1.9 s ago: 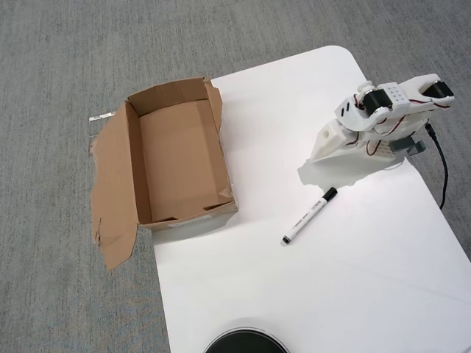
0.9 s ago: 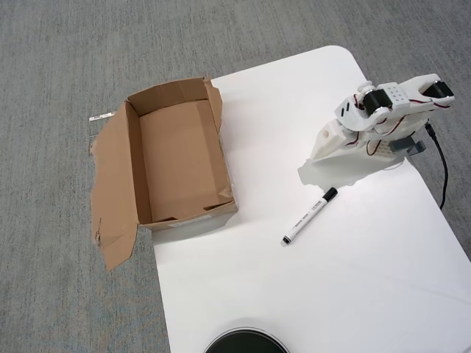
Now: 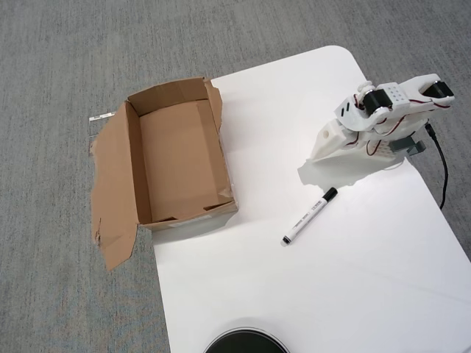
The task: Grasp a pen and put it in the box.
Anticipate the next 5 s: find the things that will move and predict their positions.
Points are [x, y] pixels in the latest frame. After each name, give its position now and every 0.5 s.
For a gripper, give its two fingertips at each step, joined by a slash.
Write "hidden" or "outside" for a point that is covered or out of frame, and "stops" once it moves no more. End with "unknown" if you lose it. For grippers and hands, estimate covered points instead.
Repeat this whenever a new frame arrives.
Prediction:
gripper: [314, 157]/[314, 157] [314, 157]/[314, 157] [314, 157]/[314, 157] [314, 157]/[314, 157] [314, 157]/[314, 157] [310, 152]/[310, 152] [307, 136]/[307, 136] [299, 138]/[299, 138] [300, 140]/[300, 140] [305, 141]/[305, 141] [329, 155]/[329, 155]

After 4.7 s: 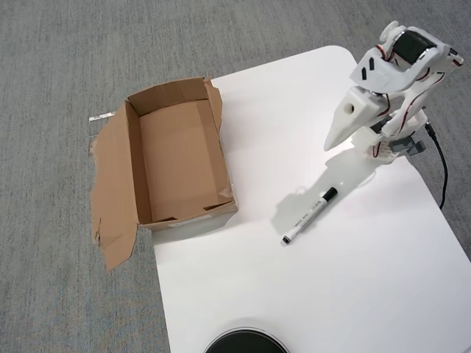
gripper: [322, 150]/[322, 150] [329, 155]/[329, 155] [329, 155]/[329, 155] [328, 154]/[328, 154] [329, 154]/[329, 154] [330, 155]/[330, 155] [331, 155]/[331, 155] [339, 167]/[339, 167] [327, 187]/[327, 187] [310, 204]/[310, 204] [318, 210]/[318, 210]

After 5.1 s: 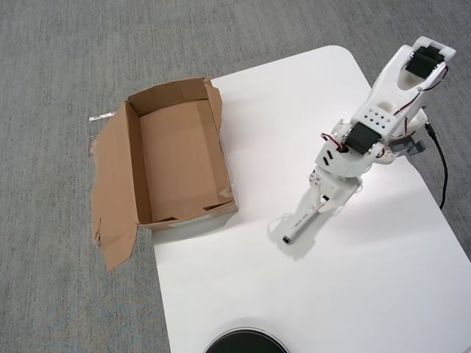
white marker pen with black cap: [310, 215] [310, 215] [310, 215] [310, 215] [310, 215] [310, 215] [310, 215] [311, 219] [312, 226] [286, 250] [185, 152]
gripper: [318, 210]/[318, 210] [322, 206]/[318, 203] [325, 207]/[304, 192] [332, 209]/[311, 195] [333, 206]/[313, 192] [334, 206]/[313, 192] [334, 206]/[313, 192] [334, 207]/[330, 204] [330, 211]/[327, 209] [306, 237]/[302, 233] [219, 175]/[216, 170]

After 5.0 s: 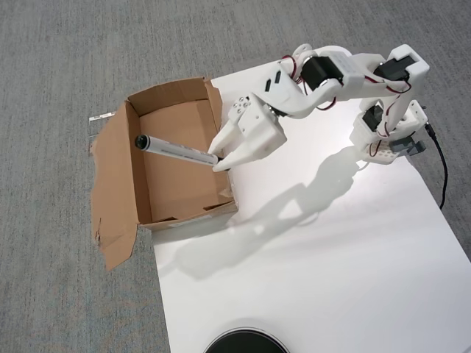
white marker pen with black cap: [185, 152] [151, 128] [162, 137] [172, 148] [180, 156] stops
gripper: [219, 175]/[216, 170] [177, 150]/[177, 146] [181, 154]/[183, 152] [183, 149]/[185, 147] [183, 151]/[194, 140] [178, 121]/[189, 111] [232, 72]/[240, 68] [294, 86]/[299, 85] [315, 111]/[322, 111] [312, 130]/[321, 128] [304, 150]/[316, 149]

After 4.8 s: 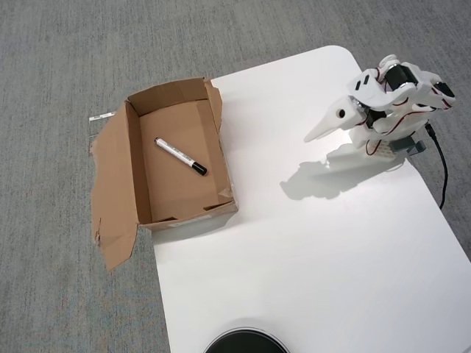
gripper: [304, 141]/[313, 138] [307, 157]/[321, 158] [311, 161]/[319, 160] [312, 160]/[312, 160] stops

